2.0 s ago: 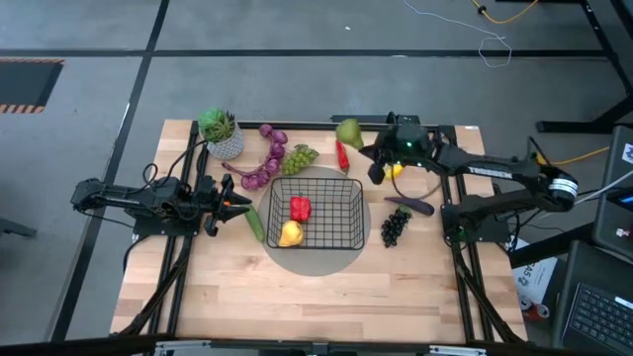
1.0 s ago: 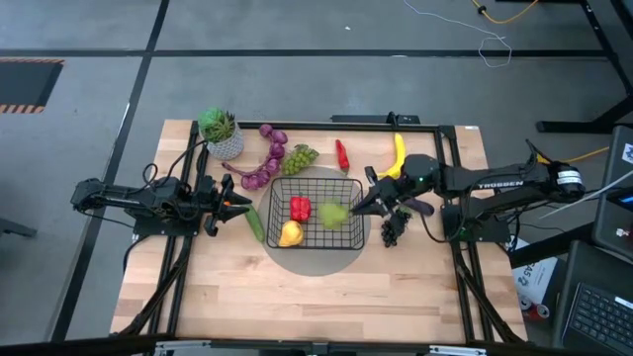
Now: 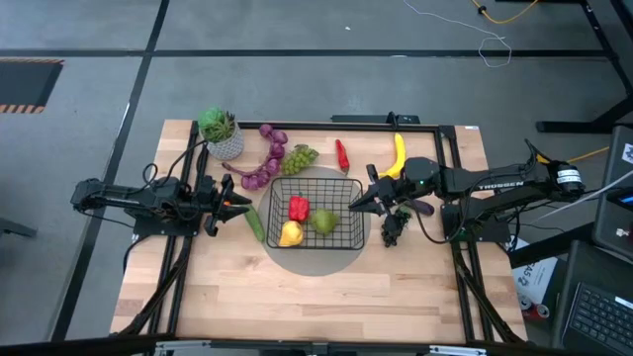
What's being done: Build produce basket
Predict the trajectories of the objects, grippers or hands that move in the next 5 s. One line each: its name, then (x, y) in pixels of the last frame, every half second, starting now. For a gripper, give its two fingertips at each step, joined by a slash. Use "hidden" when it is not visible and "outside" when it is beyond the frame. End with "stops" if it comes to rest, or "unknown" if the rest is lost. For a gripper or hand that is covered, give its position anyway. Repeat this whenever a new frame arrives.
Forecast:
black grape bunch: (395, 226) (395, 226) (395, 226) (395, 226) (395, 226) (395, 226) (396, 226) (401, 225) (400, 219) (383, 210) (367, 200)
robot's right gripper: (350, 210)/(349, 208) (347, 197)/(347, 195) (367, 181)/(369, 171) (396, 173)/(399, 164) (392, 208)/(393, 200) (397, 219)/(401, 213) (396, 216)/(402, 213) (393, 215)/(398, 211) (380, 215)/(380, 214) (379, 195)/(379, 194) (356, 187)/(356, 186)

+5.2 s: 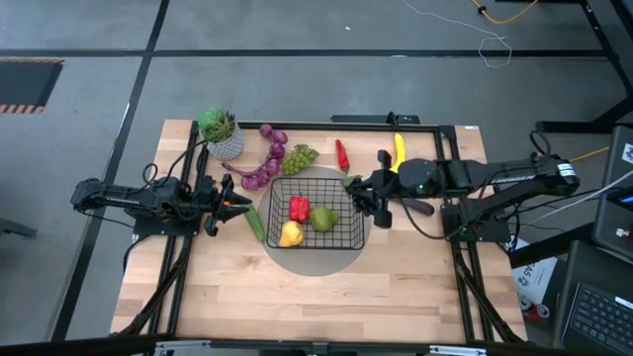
black grape bunch: (360, 197) (350, 198) (349, 199) (344, 217) (342, 224) stops
robot's right gripper: (351, 191)/(351, 188) (341, 193)/(342, 189) (341, 195)/(341, 191) (340, 212)/(339, 202) (341, 214)/(340, 204) (357, 185)/(359, 176) (407, 179)/(411, 171) (409, 176)/(414, 169) (406, 182)/(411, 175) (400, 184)/(404, 177) (418, 166)/(423, 159)

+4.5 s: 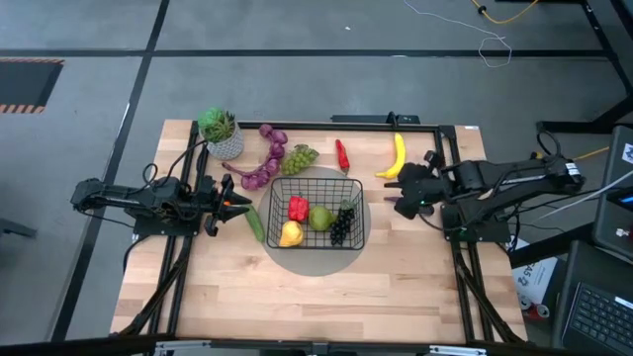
purple eggplant: (411, 205) (411, 205) (411, 205) (411, 205) (411, 205) (411, 205) (413, 206) (414, 208) (401, 197) (367, 178) (343, 188)
robot's right gripper: (399, 184)/(404, 176) (418, 166)/(424, 159) (419, 177)/(424, 171) (408, 185)/(413, 179) (401, 200)/(405, 194) (397, 198)/(401, 192) (398, 205)/(402, 199) (398, 207)/(401, 203) (388, 197)/(389, 196) (357, 163)/(357, 161) (321, 211)/(320, 208)

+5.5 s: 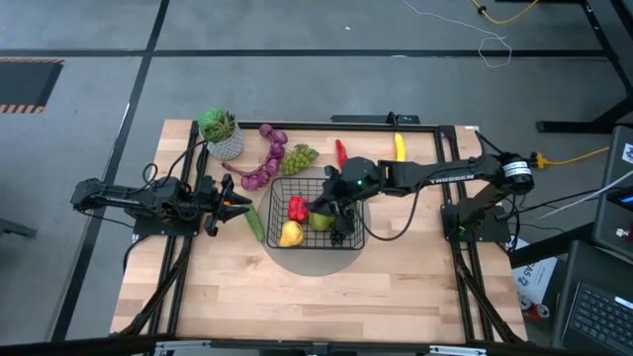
purple eggplant: (329, 206) (331, 208) (311, 237) stops
robot's right gripper: (311, 211)/(311, 208) (313, 211)/(313, 208) (314, 225)/(312, 212) (314, 226)/(312, 212) (317, 218)/(317, 205) (360, 167)/(367, 155) (386, 140)/(397, 132) (390, 144)/(401, 138) (394, 149)/(404, 143) stops

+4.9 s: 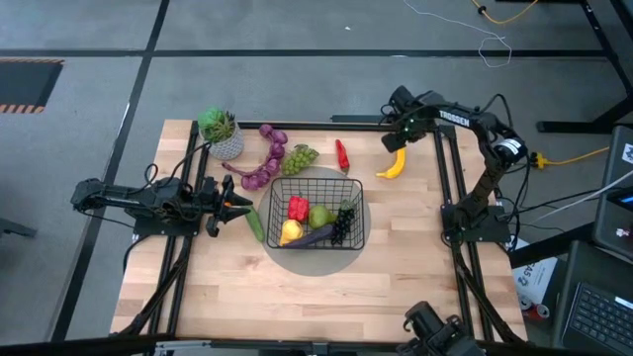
yellow banana: (396, 158) (396, 158) (397, 159) (401, 161) (397, 162) (379, 176) (353, 205) (341, 214) (337, 211) (331, 202) (327, 196)
robot's right gripper: (398, 148)/(408, 144) (395, 142)/(405, 138) (395, 151)/(405, 147) (396, 155)/(402, 152) (393, 152)/(397, 148) (362, 164)/(363, 157) (336, 195)/(332, 187) (325, 211)/(321, 203) (323, 208)/(321, 200) stops

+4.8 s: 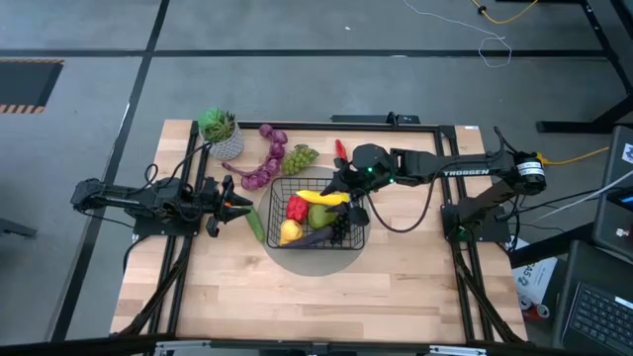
red chili pepper: (342, 156) (342, 156) (342, 156) (342, 156) (342, 156) (342, 156) (342, 156) (342, 156) (341, 155) (331, 158) (309, 169)
robot's right gripper: (325, 211)/(321, 196) (323, 210)/(319, 195) (319, 180)/(322, 164) (344, 135)/(354, 125) (341, 146)/(351, 139) (339, 150)/(349, 145) (338, 157)/(348, 151) (340, 160)/(349, 153) (342, 159)/(347, 156) (329, 150)/(333, 146) (307, 160)/(310, 154)

